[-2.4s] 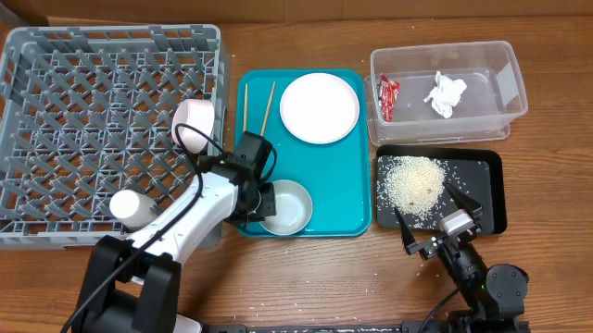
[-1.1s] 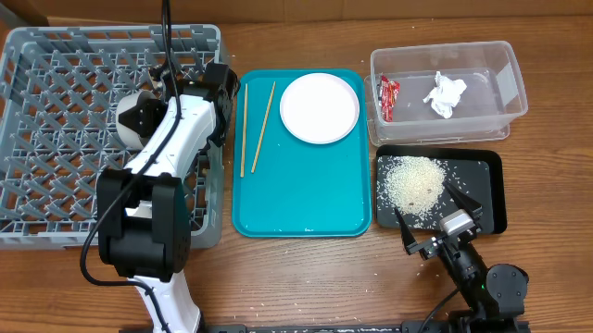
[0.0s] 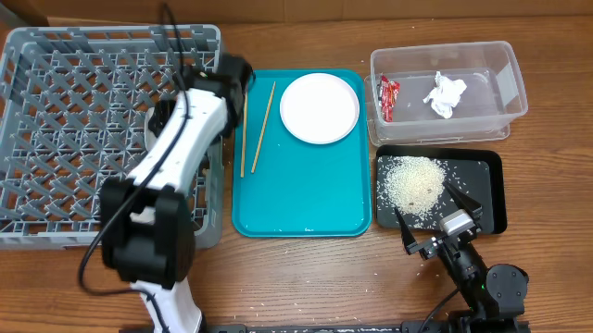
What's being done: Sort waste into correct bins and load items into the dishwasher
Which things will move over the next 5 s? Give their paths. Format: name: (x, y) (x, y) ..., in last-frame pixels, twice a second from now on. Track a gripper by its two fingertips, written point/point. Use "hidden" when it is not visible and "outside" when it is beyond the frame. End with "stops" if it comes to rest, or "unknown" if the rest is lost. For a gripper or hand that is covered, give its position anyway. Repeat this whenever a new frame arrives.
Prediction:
pale pink plate: (320, 108) (320, 108) (314, 109) (285, 111) (142, 89) (97, 95) (112, 126) hidden (107, 128) stops
wooden chopstick: (263, 128) (263, 128) (263, 128) (263, 128) (263, 128) (263, 128) (263, 128) (263, 128) (263, 128) (263, 132) (242, 145)
robot's left gripper: (153, 125)/(184, 126) (272, 93)/(296, 91) (289, 133)/(300, 128) (261, 128)/(261, 128) (96, 91)/(96, 91) (60, 101)/(60, 101) (68, 105)/(102, 107) (178, 114)/(202, 113) (262, 137)/(279, 138) (269, 138)/(270, 138) (254, 150)/(255, 150)

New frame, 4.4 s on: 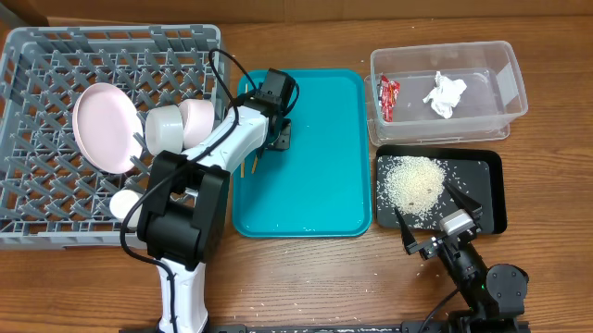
wooden chopstick: (263, 128) (264, 147) (156, 139) (108, 128) (106, 102) hidden hidden hidden hidden (140, 141) (140, 141)
robot's left gripper: (262, 136)/(275, 137) (263, 156)/(263, 156) (154, 154)/(154, 154) (103, 153)/(103, 153) (110, 116)/(110, 116) (108, 130)/(130, 129) (172, 98)/(204, 101) (232, 135)/(255, 136) (239, 137)/(253, 137) (241, 143)/(257, 143) (254, 148)/(254, 148)

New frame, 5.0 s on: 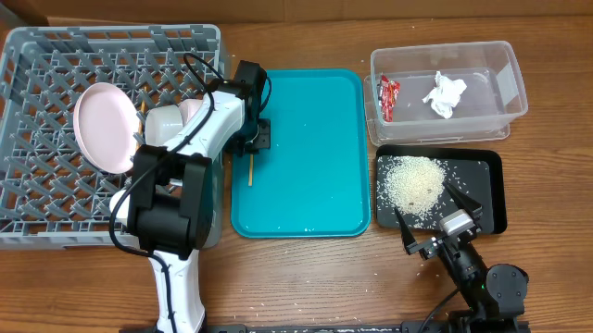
wooden chopstick: (252, 139) hidden (140, 135) (141, 136) (143, 138) hidden (144, 139) stops
robot's left gripper: (254, 148)/(254, 148) (157, 118)/(157, 118) (116, 129)/(116, 129) (94, 130)/(149, 127) (154, 159)/(216, 167) (168, 144)/(229, 158) (147, 166)/(210, 180) (165, 194)/(218, 200) (176, 196)/(225, 200) stops

